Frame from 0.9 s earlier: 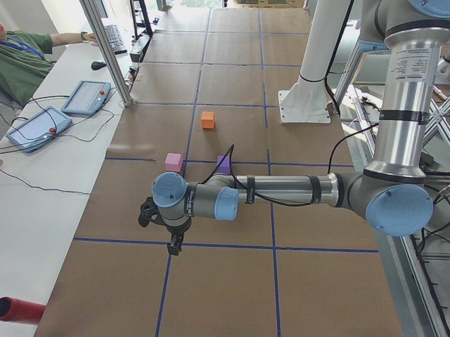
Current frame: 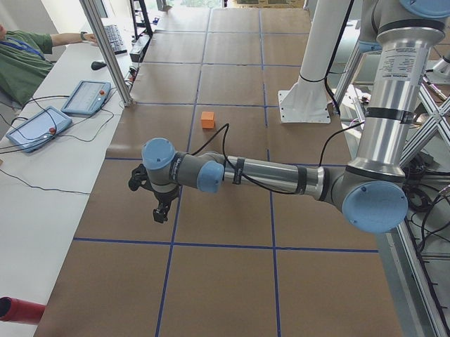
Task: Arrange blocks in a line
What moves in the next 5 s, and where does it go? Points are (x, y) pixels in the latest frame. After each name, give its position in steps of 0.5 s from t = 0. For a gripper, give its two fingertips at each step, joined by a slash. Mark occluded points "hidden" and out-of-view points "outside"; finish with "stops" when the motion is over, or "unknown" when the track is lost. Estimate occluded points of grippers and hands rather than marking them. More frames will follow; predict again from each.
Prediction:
orange block: (208, 120) (208, 120) (208, 120) (208, 120) (208, 120) (208, 120) (206, 122) (203, 126) (199, 145) (197, 159) (198, 161)
black robot gripper: (159, 223)/(165, 219) (169, 176)/(172, 172) (180, 133)/(179, 130) (194, 122)/(192, 117) (200, 124)/(199, 117) (206, 126)/(205, 118) (207, 129)/(205, 120) (205, 133)/(202, 124) (201, 152)/(199, 142) (195, 166)/(194, 157) (187, 168)/(187, 161)

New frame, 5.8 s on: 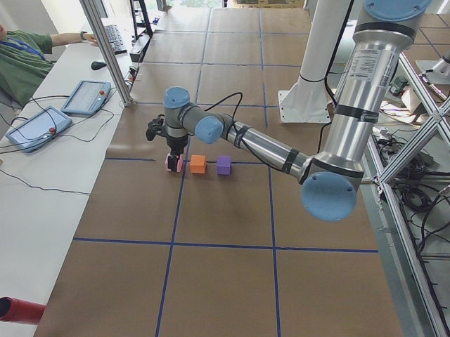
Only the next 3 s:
black robot gripper: (173, 171)/(176, 166) (173, 208)/(176, 203) (172, 244)/(177, 239) (173, 260)/(178, 256) (175, 261)/(180, 257) (177, 263)/(182, 258) (179, 264)/(184, 259)

